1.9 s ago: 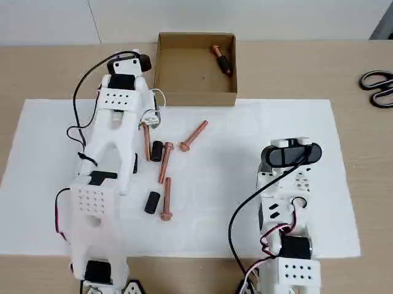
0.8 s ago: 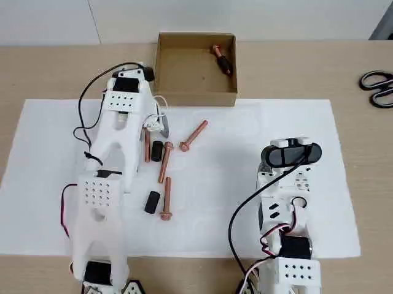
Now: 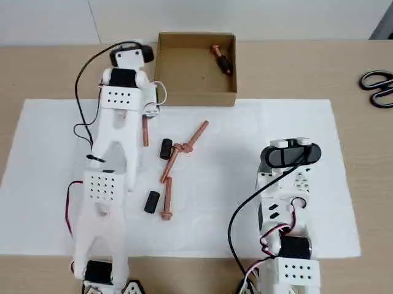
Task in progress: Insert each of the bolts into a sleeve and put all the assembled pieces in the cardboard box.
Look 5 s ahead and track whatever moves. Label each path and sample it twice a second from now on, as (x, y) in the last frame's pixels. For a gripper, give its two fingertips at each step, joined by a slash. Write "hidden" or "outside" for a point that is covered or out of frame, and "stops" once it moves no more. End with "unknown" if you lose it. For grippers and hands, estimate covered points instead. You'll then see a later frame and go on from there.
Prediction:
copper bolt: (145, 127) (133, 118) (134, 107) (153, 93) (172, 79) (200, 89) (211, 101) (212, 108) (212, 115) (211, 127) (211, 135)
black sleeve: hidden hidden (228, 142) (220, 140) (212, 138) hidden hidden hidden hidden hidden hidden
left gripper: (141, 116)/(149, 116) (129, 105)/(138, 105) (129, 94)/(139, 94) (146, 85)/(161, 85) (164, 75)/(182, 77) (191, 85)/(212, 89) (202, 95)/(222, 102) (204, 102)/(223, 109) (205, 107)/(223, 115) (204, 120)/(221, 129) (201, 129)/(219, 142)
right gripper: (265, 153)/(279, 151) (238, 146)/(253, 143) (218, 141)/(233, 136) (209, 139)/(225, 133) (201, 136)/(216, 129) stops

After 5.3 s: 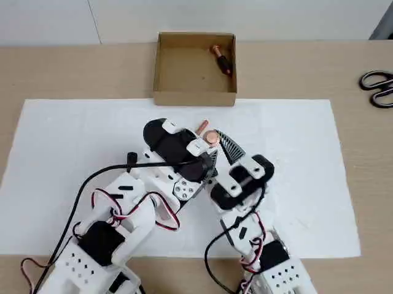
copper bolt: (211, 139) (211, 139) (242, 119) hidden hidden hidden hidden hidden hidden hidden hidden
black sleeve: hidden (210, 141) (241, 127) hidden hidden hidden hidden hidden hidden hidden hidden
left gripper: (200, 135)/(217, 149) (128, 99)/(152, 104) (103, 132)/(107, 134) stops
right gripper: (200, 137)/(216, 129) (200, 137)/(216, 129) (232, 118)/(250, 113) (221, 86)/(237, 81) (211, 55)/(225, 48) (208, 52)/(222, 44) (206, 56)/(221, 47) (206, 55)/(222, 46) (208, 45)/(225, 36) (207, 65)/(225, 55) (206, 59)/(232, 40)

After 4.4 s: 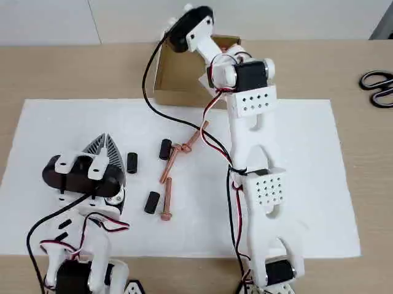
left gripper: (103, 133)/(108, 134) (103, 133)/(108, 134) (99, 135)/(104, 136) (76, 147)/(82, 147) (54, 158)/(60, 159) (24, 175)/(28, 173) (0, 189)/(0, 185) (0, 190)/(0, 186) (0, 190)/(0, 186) (0, 189)/(0, 185) (13, 182)/(15, 179)
right gripper: (208, 66)/(223, 58) (207, 60)/(231, 43) (202, 62)/(232, 39) (186, 90)/(210, 74) (170, 118)/(188, 110) (149, 142)/(164, 139) (127, 154)/(145, 152) (122, 157)/(142, 156) (120, 162)/(143, 160) (123, 165)/(141, 163) (130, 161)/(143, 160)

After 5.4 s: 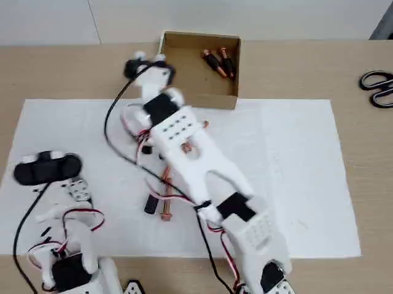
black sleeve: (147, 145) (193, 116) (238, 87) hidden (271, 141) (296, 160) (297, 164) stops
left gripper: (63, 165)/(68, 165) (77, 165)/(82, 165) (91, 164)/(97, 164) (100, 162)/(107, 162) (149, 156)/(156, 158) (174, 152)/(182, 156) (173, 157)/(183, 160) (171, 157)/(190, 168) (164, 154)/(182, 164) (163, 158)/(179, 167) (171, 152)/(182, 158)
right gripper: (141, 142)/(154, 141) (181, 113)/(200, 111) (222, 83)/(246, 82) (225, 110)/(245, 106) (251, 132)/(270, 129) (287, 153)/(303, 153) (289, 157)/(305, 157) stops

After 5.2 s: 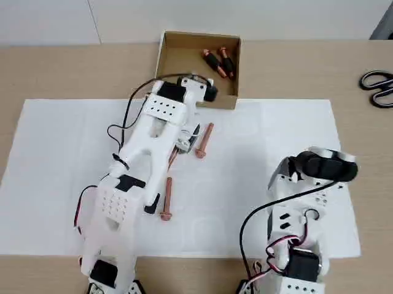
copper bolt: (175, 153) (166, 124) (157, 95) (160, 80) (187, 103) (202, 109) (211, 120) (214, 136) (229, 131) (243, 126) hidden
black sleeve: (295, 164) (266, 155) (237, 146) (214, 140) (214, 141) (215, 141) (216, 141) (216, 142) hidden hidden hidden
left gripper: (176, 146)/(184, 151) (163, 120)/(177, 123) (151, 95)/(170, 94) (151, 83)/(176, 80) (179, 103)/(203, 104) (194, 107)/(216, 109) (200, 115)/(228, 124) (198, 127)/(239, 147) (157, 120)/(183, 132) (116, 113)/(127, 117) (94, 111)/(98, 112)
right gripper: (286, 157)/(302, 157) (257, 150)/(273, 147) (228, 142)/(244, 136) (205, 136)/(220, 128) (205, 137)/(220, 129) (206, 136)/(222, 128) (206, 136)/(223, 127) (206, 136)/(222, 127) (220, 132)/(236, 124) (234, 128)/(250, 121) (228, 112)/(244, 106)

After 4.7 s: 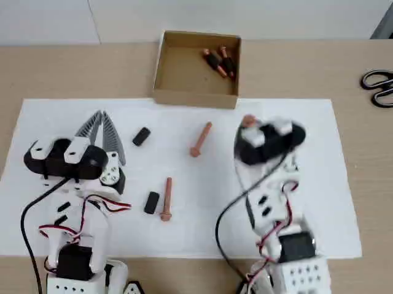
copper bolt: (249, 124) hidden hidden hidden hidden hidden hidden (198, 69) hidden (198, 69) (198, 69)
left gripper: (100, 110)/(104, 111) (89, 112)/(94, 112) (79, 113)/(84, 113) (72, 114)/(77, 114) (72, 114)/(77, 114) (71, 113)/(76, 113) (71, 113)/(76, 113) (71, 113)/(76, 113) (71, 113)/(76, 113) (71, 113)/(76, 113) (56, 124)/(63, 124)
right gripper: (239, 127)/(256, 120) (221, 102)/(236, 97) (203, 77)/(217, 74) (191, 61)/(205, 58) (188, 57)/(206, 52) (186, 52)/(207, 47) (171, 75)/(189, 68) (152, 104)/(166, 96) (155, 105)/(167, 98) (173, 124)/(185, 118) (150, 130)/(164, 125)

